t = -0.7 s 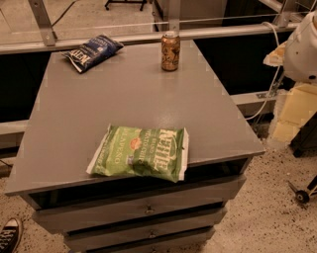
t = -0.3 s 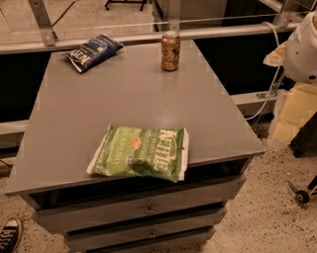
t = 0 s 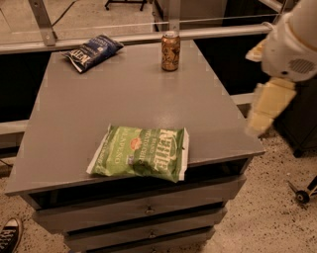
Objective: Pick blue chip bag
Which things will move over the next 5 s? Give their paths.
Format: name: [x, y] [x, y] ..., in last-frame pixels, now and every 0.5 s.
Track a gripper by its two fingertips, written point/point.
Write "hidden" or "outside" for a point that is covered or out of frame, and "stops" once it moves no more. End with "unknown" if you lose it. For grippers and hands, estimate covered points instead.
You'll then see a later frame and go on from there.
robot gripper with yellow fingers: [252, 133]/[247, 57] [193, 104]/[193, 42] [162, 89]/[168, 36] [145, 79]/[157, 34] [128, 70]/[146, 33] [112, 66]/[131, 32] [96, 63]/[117, 32] [83, 61]/[105, 33] [77, 61]/[100, 36] [79, 64]/[97, 42] [88, 60]/[97, 45]

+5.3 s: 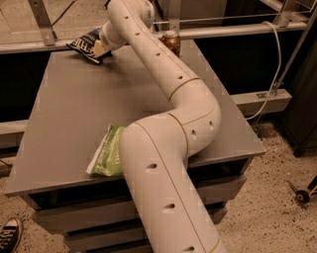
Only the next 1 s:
blue chip bag: [93, 44] [94, 31] [94, 25]
robot gripper with yellow fingers: [95, 56]/[97, 47] [94, 39]/[96, 34] [89, 24]/[93, 22]

